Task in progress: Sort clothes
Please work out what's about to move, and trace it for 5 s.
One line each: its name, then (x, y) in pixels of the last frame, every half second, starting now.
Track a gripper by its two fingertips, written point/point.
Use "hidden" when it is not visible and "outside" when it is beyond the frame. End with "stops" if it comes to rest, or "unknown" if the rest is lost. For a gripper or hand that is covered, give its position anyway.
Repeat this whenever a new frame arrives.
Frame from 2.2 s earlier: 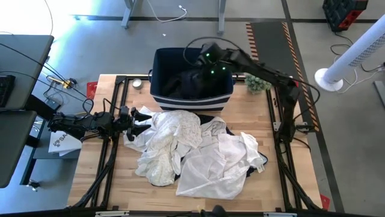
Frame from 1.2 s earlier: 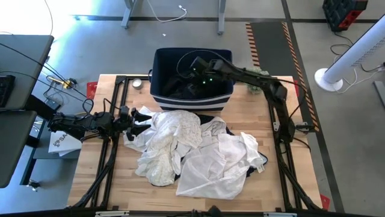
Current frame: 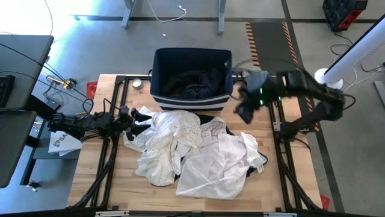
navy dotted garment: (217, 148) (217, 148) (217, 148) (217, 147) (229, 135) (257, 111) (257, 115) (237, 137) (221, 155) stops
white shirt: (218, 166) (218, 166) (218, 166) (217, 166) (216, 167) (219, 173) stops
white lace garment: (169, 145) (169, 145) (169, 145) (169, 145) (171, 146) (176, 147) stops
white sock: (212, 129) (212, 129) (212, 129) (211, 128) (212, 125) (219, 125) stops
robot's right gripper: (233, 113)/(235, 110) (243, 138)/(247, 136) (226, 133)/(230, 132) (229, 138)/(229, 138) (220, 110)/(220, 110) (291, 44)/(291, 44) (274, 63)/(274, 63) (217, 132)/(217, 132) (233, 152)/(233, 151) (234, 140)/(235, 139) (227, 135)/(230, 129)

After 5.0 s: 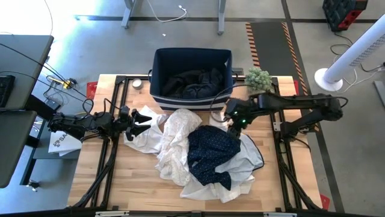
navy dotted garment: (221, 155) (223, 155) (221, 152) (220, 42) (196, 65) (194, 78) (195, 83) (196, 83) (197, 85) stops
robot's right gripper: (227, 135)/(230, 129) (220, 144)/(222, 139) (217, 130)/(217, 129) (260, 19)/(260, 19) (199, 42)/(200, 41) (206, 81)/(207, 80) (196, 76)/(200, 73) (186, 78)/(190, 75) (196, 101)/(199, 97) (196, 78)/(200, 75) (203, 93)/(208, 90)

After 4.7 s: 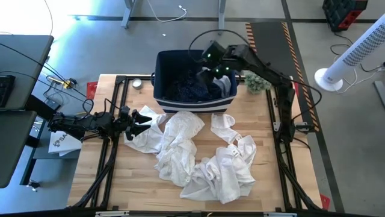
robot's right gripper: (205, 80)/(210, 77) (197, 96)/(201, 95) (195, 85)/(200, 83) (191, 70)/(195, 66) (221, 109)/(223, 104) (241, 141)/(246, 141) (238, 143)/(238, 143) (226, 140)/(226, 140) (255, 158)/(256, 157) (229, 130)/(232, 128) (223, 128)/(226, 125)

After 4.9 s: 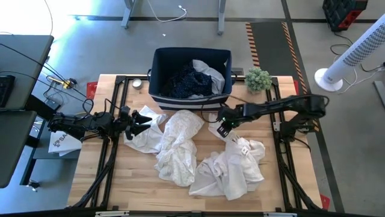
white sock: (220, 128) (221, 133) (206, 125) (205, 86) (211, 80) (206, 78) (210, 82) stops
robot's left gripper: (152, 119)/(151, 126) (152, 119)/(151, 126) (152, 119)/(151, 126) (152, 119)/(151, 126) (152, 119)/(151, 126) (152, 119)/(151, 126) (152, 119)/(151, 126) (147, 107)/(142, 108) (132, 90)/(123, 85) (134, 106)/(140, 106) (122, 124)/(134, 125)
robot's right gripper: (223, 127)/(226, 124) (229, 138)/(229, 138) (210, 120)/(210, 120) (211, 51)/(211, 51) (211, 62)/(217, 60) (201, 84)/(206, 82) (200, 86)/(205, 83) (203, 68)/(208, 63) (207, 70)/(211, 65) stops

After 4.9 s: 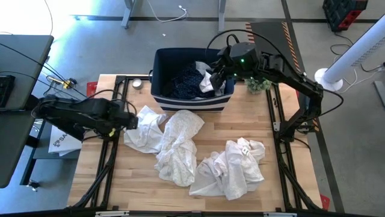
white sock: (143, 125) (143, 125) (141, 115) (137, 101) (147, 95) (160, 90) (173, 85) stops
robot's left gripper: (119, 124)/(131, 125) (130, 125)/(141, 127) (133, 131)/(137, 132) (136, 110)/(137, 110) (115, 15)/(115, 15) (169, 34)/(169, 34) (171, 72)/(174, 74) (155, 78)/(160, 81) (134, 111)/(140, 113) (135, 116)/(141, 117) (141, 113)/(146, 115)
robot's right gripper: (207, 70)/(212, 65) (207, 70)/(211, 65) (206, 71)/(211, 66) (206, 71)/(210, 65) (204, 60)/(208, 54) (225, 54)/(230, 49) (229, 61)/(234, 56) (230, 59)/(235, 55) (220, 64)/(225, 59) (218, 69)/(222, 64) (219, 74)/(223, 69)

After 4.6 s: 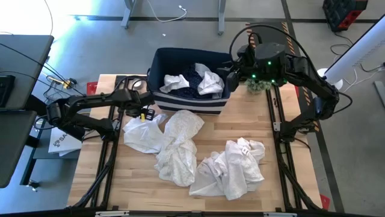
navy striped fabric bin: (191, 81) (191, 80) (191, 80) (191, 79) (194, 79) (197, 79) stops
white sock: (211, 84) (211, 83) (210, 82) (210, 80) (213, 81) (216, 81) stops
white sock: (141, 118) (141, 118) (141, 118) (141, 118) (138, 119) (136, 119) (133, 97) (137, 48) (151, 34) (164, 60) (177, 86)
robot's left gripper: (136, 115)/(142, 116) (142, 113)/(147, 114) (127, 119)/(133, 120) (129, 116)/(135, 117) (135, 116)/(140, 117) (137, 122)/(137, 123) (126, 102)/(127, 102) (109, 27)/(109, 27) (172, 38)/(172, 38) (171, 67)/(174, 68) (163, 86)/(166, 89)
robot's right gripper: (218, 70)/(222, 65) (217, 86)/(219, 81) (212, 109)/(214, 102) (217, 95)/(220, 88) (218, 87)/(223, 81) (218, 91)/(222, 85) (210, 83)/(214, 76) (205, 75)/(209, 68) (236, 55)/(241, 50) (236, 60)/(241, 55) (226, 101)/(228, 95)

